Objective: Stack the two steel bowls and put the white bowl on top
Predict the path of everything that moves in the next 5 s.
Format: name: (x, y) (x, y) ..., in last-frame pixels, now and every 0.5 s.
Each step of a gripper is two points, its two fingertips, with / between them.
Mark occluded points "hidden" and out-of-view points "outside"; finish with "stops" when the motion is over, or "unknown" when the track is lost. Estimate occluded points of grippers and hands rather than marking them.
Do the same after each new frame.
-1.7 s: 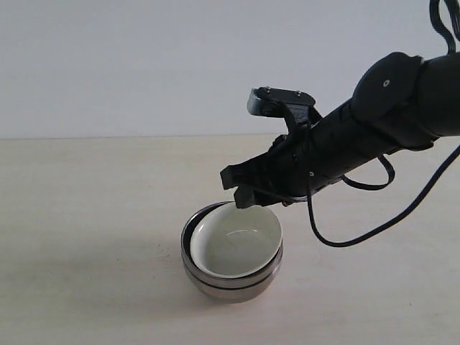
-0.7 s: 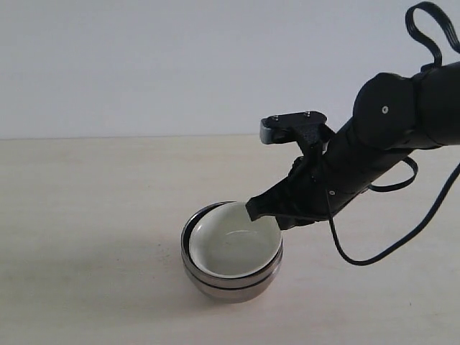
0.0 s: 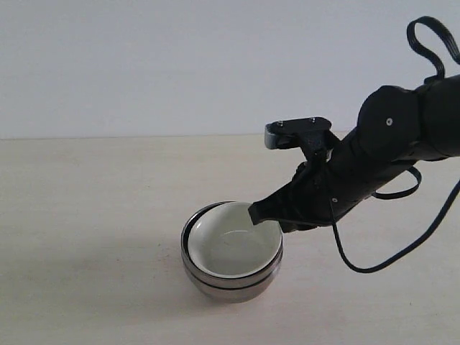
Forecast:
robot's right gripper: (281, 225)/(281, 225) (277, 233)/(277, 233) (258, 207)/(258, 207) (195, 242)/(195, 242) (188, 223)/(188, 223) (189, 223)/(189, 223) (187, 216)/(187, 216) (196, 247)/(196, 247) (234, 274)/(235, 274) (232, 269)/(232, 269) (230, 265)/(230, 265)

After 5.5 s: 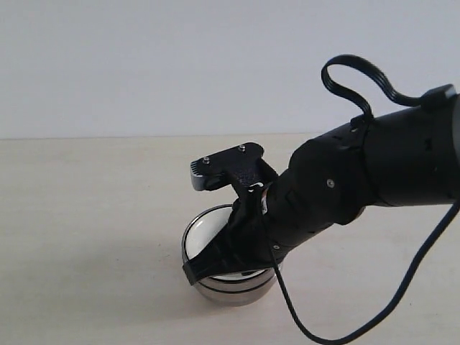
robot's right gripper: (226, 260)/(226, 260) (230, 267)/(230, 266) (233, 250)/(234, 250) (266, 234)/(266, 234) (281, 166)/(281, 166) (367, 100)/(367, 100) outside outside outside outside outside

